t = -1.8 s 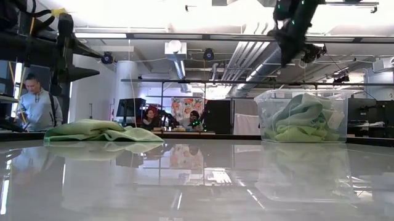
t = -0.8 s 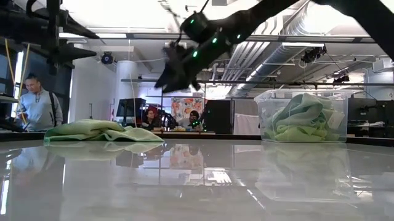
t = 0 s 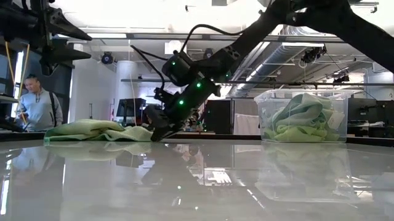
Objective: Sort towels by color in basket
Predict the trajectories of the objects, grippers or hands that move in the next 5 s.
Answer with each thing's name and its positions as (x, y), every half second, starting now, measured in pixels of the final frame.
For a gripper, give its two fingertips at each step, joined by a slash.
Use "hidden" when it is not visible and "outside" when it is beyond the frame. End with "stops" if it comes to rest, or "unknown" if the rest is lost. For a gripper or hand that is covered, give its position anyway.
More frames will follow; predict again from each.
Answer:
light green towel: (98, 131) (171, 99) (243, 68) (208, 90) (197, 113) (195, 123) (192, 126) (190, 129) (210, 93) (259, 58) (288, 65)
left gripper: (92, 39)/(92, 56) (93, 41)/(92, 57) (94, 44)/(92, 58) (94, 44)/(92, 58) (94, 44)/(92, 58) (94, 44)/(92, 58) (94, 45)/(91, 59) stops
right gripper: (145, 128)/(153, 141) outside outside (212, 31)/(214, 33) (200, 67)/(204, 68) (189, 79)/(198, 85) (187, 105)/(199, 106) (189, 134)/(196, 132) (214, 85)/(217, 83) (263, 41)/(266, 40) (288, 51)/(291, 50)

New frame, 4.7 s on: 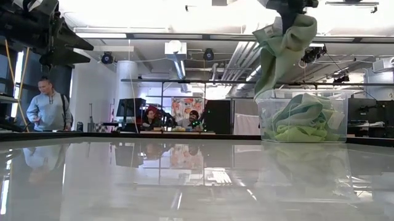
light green towel: (283, 52) (291, 74) (299, 96) (302, 100) (301, 102) (298, 105) (299, 104) stops
right gripper: (284, 36)/(288, 35) (290, 61)/(293, 60) (295, 85)/(298, 84) (298, 87)/(301, 86) (298, 93)/(301, 92) (295, 96)/(299, 96) (294, 75)/(301, 78) (293, 54)/(302, 60) (302, 33)/(315, 37) (319, 12)/(334, 11) (320, 23)/(330, 22)

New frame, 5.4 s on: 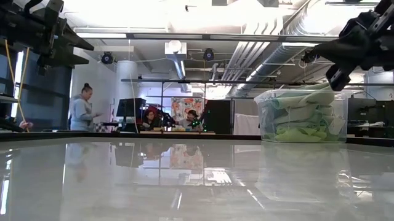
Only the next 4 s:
left gripper: (94, 48)/(89, 61) (94, 49)/(91, 59) (95, 50)/(93, 56) (95, 50)/(94, 53) (91, 50)/(90, 52) stops
right gripper: (313, 49)/(315, 52) (311, 51)/(313, 54) (309, 53)/(310, 56) stops

